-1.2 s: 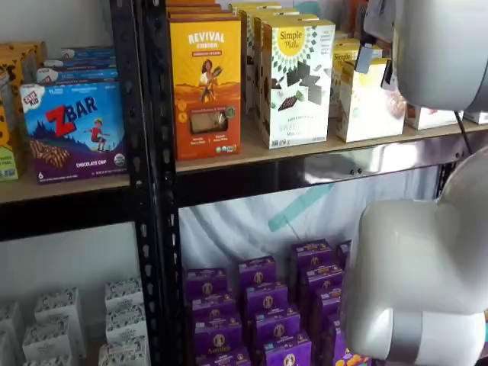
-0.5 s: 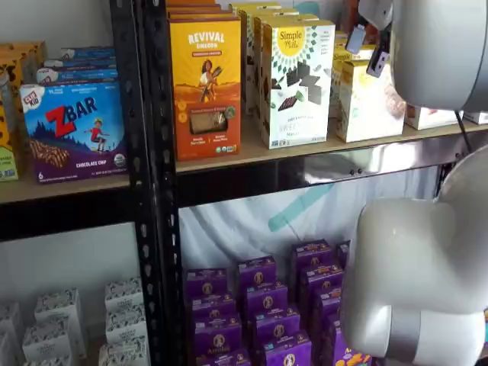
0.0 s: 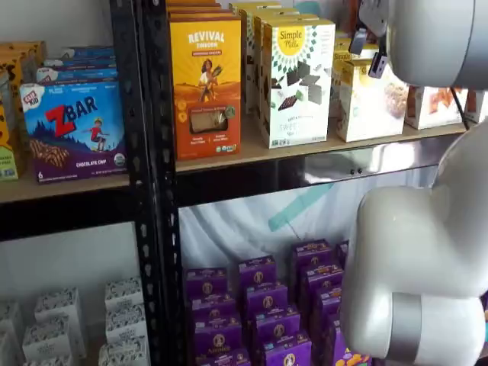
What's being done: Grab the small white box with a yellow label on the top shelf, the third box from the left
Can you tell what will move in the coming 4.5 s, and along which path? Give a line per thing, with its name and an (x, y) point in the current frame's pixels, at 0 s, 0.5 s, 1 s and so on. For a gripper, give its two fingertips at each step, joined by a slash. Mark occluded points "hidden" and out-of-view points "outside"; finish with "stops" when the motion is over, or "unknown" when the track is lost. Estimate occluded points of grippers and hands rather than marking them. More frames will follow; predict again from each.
small white box with yellow label: (372, 100) (372, 100) (372, 100) (373, 100) (374, 100) (375, 101) (377, 102) (379, 105) (381, 109) (383, 111)
robot gripper: (355, 53)/(374, 76) (359, 60)/(380, 84) (360, 66)/(382, 90) (361, 71)/(380, 95) (362, 77)/(375, 97) (364, 83)/(372, 97) (366, 87)/(371, 97) (368, 89)/(374, 99) (371, 91)/(377, 102) (372, 92)/(378, 103)

